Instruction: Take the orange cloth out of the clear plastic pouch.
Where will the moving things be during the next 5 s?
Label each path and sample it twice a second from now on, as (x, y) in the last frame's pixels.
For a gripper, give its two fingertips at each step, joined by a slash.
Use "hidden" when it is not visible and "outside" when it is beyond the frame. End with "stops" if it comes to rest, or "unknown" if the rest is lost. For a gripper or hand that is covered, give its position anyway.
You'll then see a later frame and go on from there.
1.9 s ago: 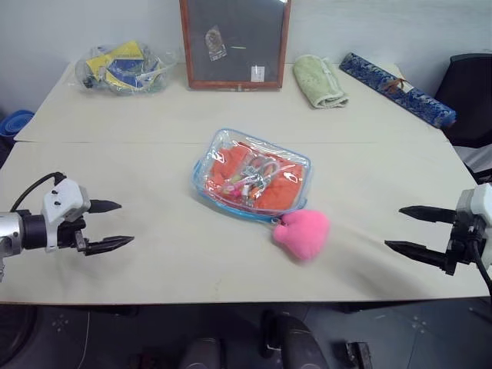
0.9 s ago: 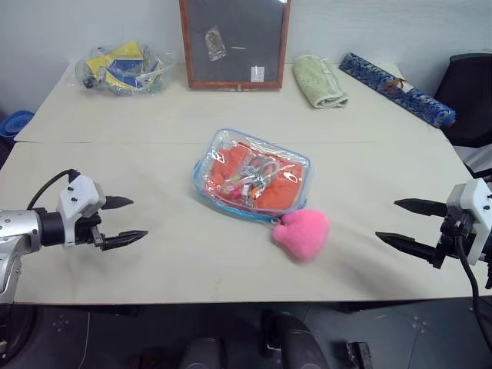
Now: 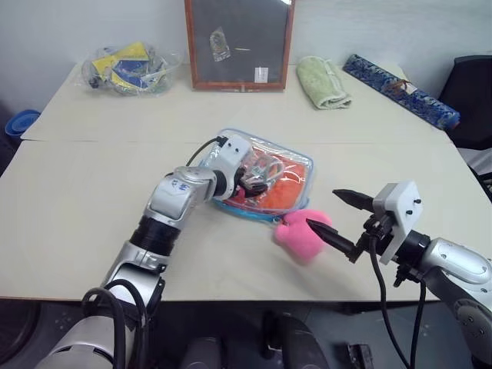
small plastic packet of colorful items: (250, 179) (254, 176) (135, 167) (79, 186) (73, 192) stops
pink plush zipper charm: (303, 234) (303, 234) (303, 234) (304, 234) (308, 234) (305, 234) (308, 234) (311, 236) stops
left gripper: (254, 171)/(268, 187) (258, 178)/(262, 182) (138, 169)/(139, 172) (87, 182)/(89, 185) (149, 169)/(156, 200) (208, 158)/(206, 188) (218, 178)/(217, 187) (218, 197)/(218, 202) (215, 203)/(216, 217) (209, 201)/(211, 225) (226, 201)/(225, 232)
right gripper: (332, 191)/(306, 220) (330, 195)/(303, 223) (301, 195)/(283, 231) (286, 200)/(274, 240) (290, 203)/(279, 242) (303, 207)/(286, 244) (308, 212)/(290, 248) (314, 212)/(294, 245) (319, 212)/(297, 243) (333, 222)/(310, 248) (330, 235)/(316, 246)

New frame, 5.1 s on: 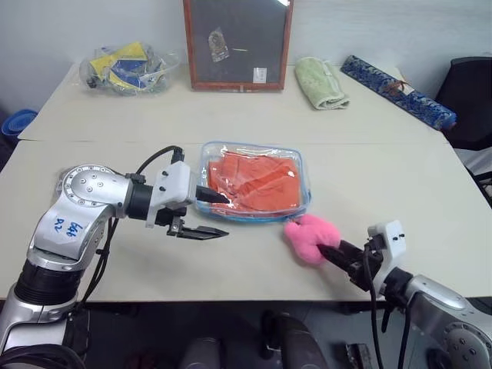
clear plastic pouch with blue trim: (254, 183) (253, 183) (251, 183) (253, 183) (252, 182) (251, 181) (252, 180) (251, 180) (255, 181) (263, 185) (265, 190)
orange cloth: (254, 183) (253, 183) (252, 183) (253, 183) (252, 183) (251, 182) (252, 182) (251, 182) (255, 183) (264, 186) (266, 190)
pink plush zipper charm: (312, 238) (312, 230) (309, 222) (300, 223) (293, 227) (285, 231) (283, 233) (284, 232) (252, 220) (178, 198) (183, 202)
left gripper: (231, 201)/(229, 234) (242, 200)/(240, 231) (254, 197)/(251, 228) (269, 204)/(265, 230) (270, 216)/(267, 233) (271, 228)/(269, 235) (271, 232)/(269, 238) (271, 231)/(269, 237) (235, 218)/(233, 224) (159, 200)/(158, 203) (151, 198)/(160, 207)
right gripper: (328, 238)/(317, 245) (328, 231)/(323, 239) (327, 224)/(323, 234) (317, 221)/(315, 235) (311, 216)/(310, 238) (305, 212)/(304, 241) (303, 203)/(302, 227) (296, 203)/(297, 213) (300, 206)/(302, 210) (311, 211)/(314, 215) (314, 214)/(314, 229)

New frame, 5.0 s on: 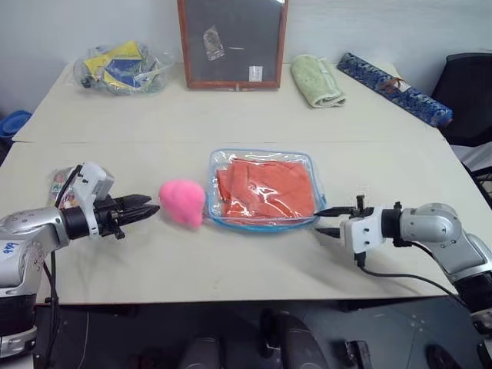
clear plastic pouch with blue trim: (265, 190) (273, 191) (272, 191) (271, 190) (280, 192) (286, 194) (283, 193) (281, 192) (280, 191) (280, 187) (287, 188)
orange cloth: (266, 190) (273, 191) (272, 191) (271, 190) (279, 193) (284, 195) (282, 194) (280, 193) (279, 192) (280, 187) (287, 192)
pink plush zipper charm: (183, 202) (195, 198) (194, 198) (192, 197) (205, 209) (214, 216) (214, 217) (214, 218) (215, 219) stops
left gripper: (151, 198)/(160, 207) (161, 146)/(176, 173) (227, 196)/(222, 228) (231, 204)/(228, 220) (245, 205)/(244, 216) (254, 207)/(254, 213) (254, 209)/(254, 216) (254, 211)/(254, 218) (255, 213)/(255, 219) (256, 213)/(256, 219) (256, 206)/(256, 211)
right gripper: (314, 214)/(314, 229) (314, 199)/(307, 237) (301, 223)/(291, 261) (304, 228)/(292, 264) (302, 221)/(293, 242) (299, 219)/(295, 227) (297, 217)/(291, 227) (295, 216)/(288, 227) (296, 211)/(287, 223) (299, 196)/(292, 206) (300, 206)/(297, 213)

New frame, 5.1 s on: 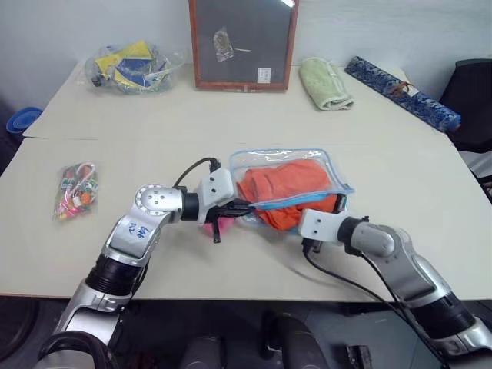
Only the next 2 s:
clear plastic pouch with blue trim: (288, 189) (281, 178) (272, 175) (275, 186) (277, 193)
orange cloth: (288, 193) (288, 269) (327, 247) (364, 222) (386, 207)
pink plush zipper charm: (218, 219) (201, 194) (198, 201) (197, 210) (196, 216)
left gripper: (256, 204)/(256, 209) (231, 168)/(232, 171) (228, 177)/(230, 191) (230, 191)/(235, 219) (228, 192)/(234, 226)
right gripper: (300, 210)/(298, 215) (307, 281)/(309, 284) (346, 263)/(341, 267) (384, 244)/(372, 251) (418, 221)/(388, 242)

